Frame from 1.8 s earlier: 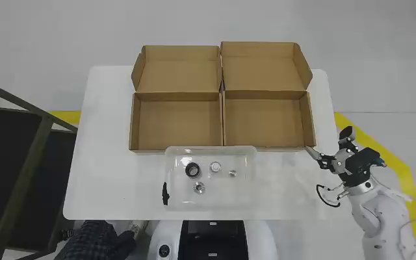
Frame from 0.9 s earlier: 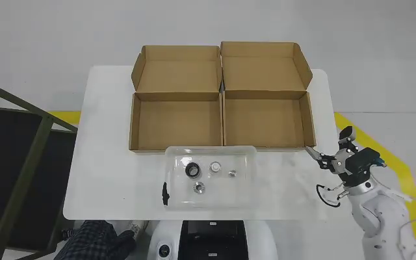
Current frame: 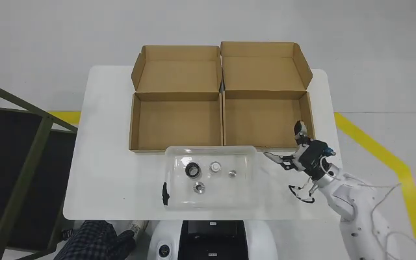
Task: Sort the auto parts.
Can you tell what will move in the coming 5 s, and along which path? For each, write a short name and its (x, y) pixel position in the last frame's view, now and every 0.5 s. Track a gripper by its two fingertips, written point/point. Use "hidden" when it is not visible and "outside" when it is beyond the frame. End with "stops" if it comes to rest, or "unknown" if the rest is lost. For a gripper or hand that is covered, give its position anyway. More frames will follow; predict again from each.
white plastic bottle: (215, 168) (215, 168) (215, 168) (215, 168) (215, 168) (215, 168) (215, 162) (221, 148) (252, 123) (282, 99) (274, 102)
robot's right gripper: (263, 155)/(293, 122) (240, 170)/(260, 128) (220, 191)/(229, 146) (213, 196)/(218, 152) (211, 190)/(217, 153) (208, 176)/(211, 162) (206, 174)/(208, 160) (211, 152)/(216, 136) (251, 108)/(258, 96) (284, 96)/(289, 84) (269, 103)/(276, 90)

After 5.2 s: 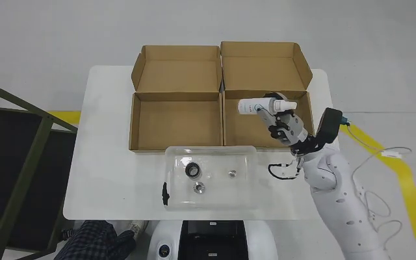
white plastic bottle: (266, 106) (254, 108) (245, 114) (241, 116) stops
robot's right gripper: (258, 109)/(265, 96) (245, 110)/(253, 99) (237, 115)/(245, 106) (233, 117)/(240, 108) (230, 119)/(240, 107) (228, 121)/(248, 96) (227, 142)/(245, 101) (225, 184)/(231, 136) (230, 200)/(231, 153) (233, 197)/(234, 153) (230, 187)/(231, 159)

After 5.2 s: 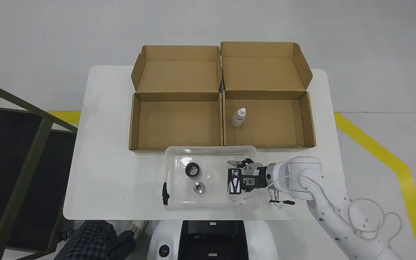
small vial of yellow oil: hidden hidden hidden hidden (217, 151) (224, 137) (238, 127) (252, 118) (251, 118) (252, 120) (257, 121)
robot's right gripper: (231, 187)/(231, 161) (230, 182)/(231, 164) (228, 175)/(228, 170) (218, 171)/(218, 166) (210, 152)/(212, 146) (218, 139)/(221, 133) (239, 127)/(242, 120) (252, 121)/(256, 114) (250, 121)/(254, 114) (248, 122)/(251, 117) (257, 120)/(260, 116)

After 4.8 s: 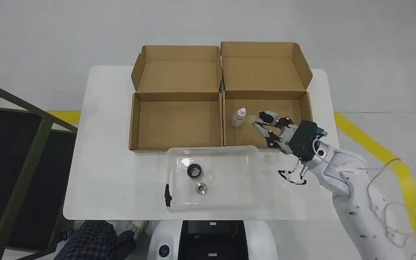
robot's right gripper: (254, 121)/(257, 116) (257, 120)/(260, 116) (256, 119)/(258, 115) (252, 123)/(254, 119) (250, 123)/(252, 119) (248, 124)/(256, 108) (247, 126)/(263, 96) (233, 154)/(246, 109) (217, 186)/(222, 137) (209, 197)/(209, 152) (208, 204)/(204, 168)

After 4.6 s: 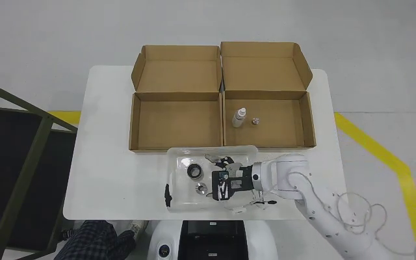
silver metal cylinder: (202, 188) (202, 188) (202, 188) (202, 188) hidden (201, 185) (208, 159) (229, 137) (240, 130) (250, 123) (235, 124)
robot's right gripper: (208, 198)/(207, 156) (207, 205)/(204, 170) (204, 205)/(201, 177) (201, 203)/(197, 181) (199, 196)/(197, 184) (198, 192)/(197, 179) (203, 167)/(205, 151) (221, 144)/(227, 127) (244, 129)/(251, 113) (247, 128)/(254, 111) (228, 131)/(234, 116)

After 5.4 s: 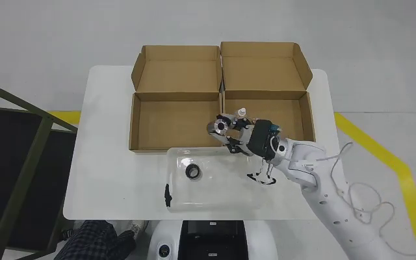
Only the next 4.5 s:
silver metal cylinder: (218, 127) (205, 131) (203, 129) (202, 129) (201, 130) (201, 131) (201, 133) hidden (201, 133) (201, 133)
robot's right gripper: (210, 133)/(216, 118) (196, 138)/(200, 125) (196, 134)/(200, 123) (196, 133)/(199, 122) (196, 134)/(199, 124) (197, 136)/(200, 123) (194, 135)/(199, 118) (187, 152)/(190, 130) (186, 183)/(187, 157) (194, 193)/(194, 156)

